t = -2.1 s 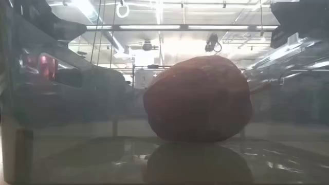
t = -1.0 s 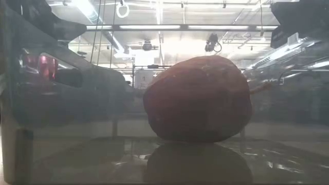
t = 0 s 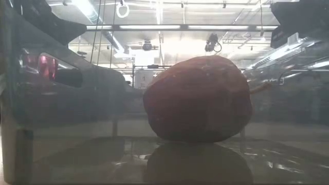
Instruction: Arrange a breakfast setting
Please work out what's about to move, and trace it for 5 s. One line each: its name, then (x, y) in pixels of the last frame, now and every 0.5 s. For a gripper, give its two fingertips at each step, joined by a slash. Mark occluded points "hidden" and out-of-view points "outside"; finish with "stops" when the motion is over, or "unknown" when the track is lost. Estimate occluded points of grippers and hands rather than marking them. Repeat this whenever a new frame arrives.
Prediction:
robot's left gripper: (87, 29)/(87, 28) (87, 29)/(87, 28) (87, 29)/(87, 28) (87, 28)/(86, 27) (83, 10)/(82, 9) outside outside outside outside outside outside
robot's right gripper: (274, 1)/(272, 3) (274, 1)/(272, 3) (262, 13)/(261, 14) outside outside outside/(246, 2) outside/(305, 11) outside outside outside outside

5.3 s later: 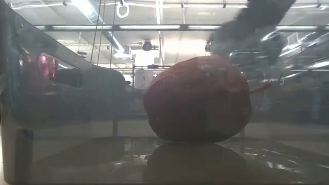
dark green bowl: (235, 49) (183, 63) hidden hidden hidden hidden hidden hidden hidden hidden hidden
robot's right gripper: (259, 40)/(259, 40) (214, 78)/(214, 78) (208, 108)/(208, 108) (207, 108)/(205, 108) (204, 95)/(191, 90) (202, 67)/(190, 63) (214, 47)/(202, 46) (250, 37)/(252, 43) (243, 76)/(251, 77) (240, 117)/(242, 114) (241, 117)/(242, 117)

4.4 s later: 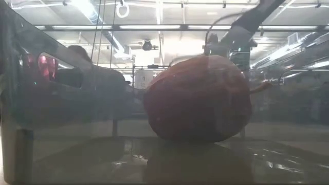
dark blue plate: hidden hidden hidden (198, 49) (120, 33) (100, 72) (107, 100) (105, 121) stops
robot's right gripper: (238, 113)/(241, 110) (241, 118)/(242, 117) (239, 87)/(239, 87) (202, 20)/(202, 20) outside (136, 80)/(136, 80) (145, 86)/(140, 86) (168, 59)/(166, 61) (197, 93)/(196, 94) (215, 95)/(212, 95) (228, 76)/(227, 77)

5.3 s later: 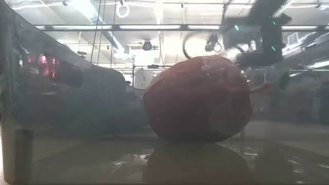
grey cup: (266, 87) (262, 108) stops
robot's left gripper: outside outside outside outside outside outside outside outside outside (49, 26)/(54, 21) (43, 58)/(54, 57)
robot's right gripper: (279, 107)/(274, 107) (271, 123)/(265, 121) (256, 90)/(253, 90) (248, 62)/(246, 64) (239, 56)/(237, 59) (231, 53)/(228, 56) (226, 54)/(223, 55) (220, 48)/(218, 50) (224, 40)/(221, 44) (227, 36)/(222, 44) (225, 39)/(221, 47)

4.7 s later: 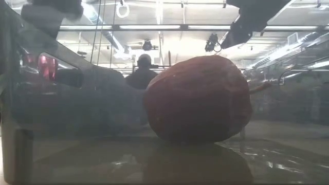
pink translucent bottle: (45, 82) (45, 82) (45, 82) (60, 64) (78, 47) (99, 39) (108, 35) (110, 34) (113, 34) (120, 31) (132, 26)
robot's left gripper: (42, 45)/(52, 42) (43, 66)/(53, 66) (48, 67)/(49, 67) (63, 40)/(63, 40) (88, 26)/(89, 25) (107, 15)/(107, 15) (117, 11)/(117, 11) (118, 11)/(119, 11) (123, 9)/(124, 8) (128, 7)/(130, 5) outside
robot's right gripper: (226, 37)/(222, 45) (224, 40)/(220, 48) (221, 40)/(217, 47) (196, 22)/(195, 33) (142, 28)/(147, 39) (113, 39)/(120, 47) (112, 39)/(116, 49) (112, 38)/(117, 50) (112, 36)/(116, 49) (112, 39)/(117, 49) (128, 30)/(132, 41)

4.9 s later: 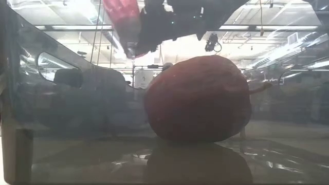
pink translucent bottle: (126, 22) (155, 42) (184, 62) (213, 82) hidden hidden hidden hidden hidden hidden hidden
robot's left gripper: outside outside outside (157, 18)/(165, 6) (154, 23)/(162, 11) (153, 24)/(161, 12) (153, 24)/(160, 12) (150, 25)/(157, 13) (150, 21)/(157, 9) (149, 16)/(156, 3) (148, 15)/(154, 1)
robot's right gripper: (120, 29)/(125, 40) (172, 42)/(177, 50) (196, 65)/(204, 69) (204, 85)/(211, 87) (200, 101)/(208, 101) (200, 104)/(207, 104) (200, 103)/(207, 103) (202, 98)/(215, 99) (208, 92)/(224, 93) (210, 102)/(227, 101) (206, 106)/(224, 105)

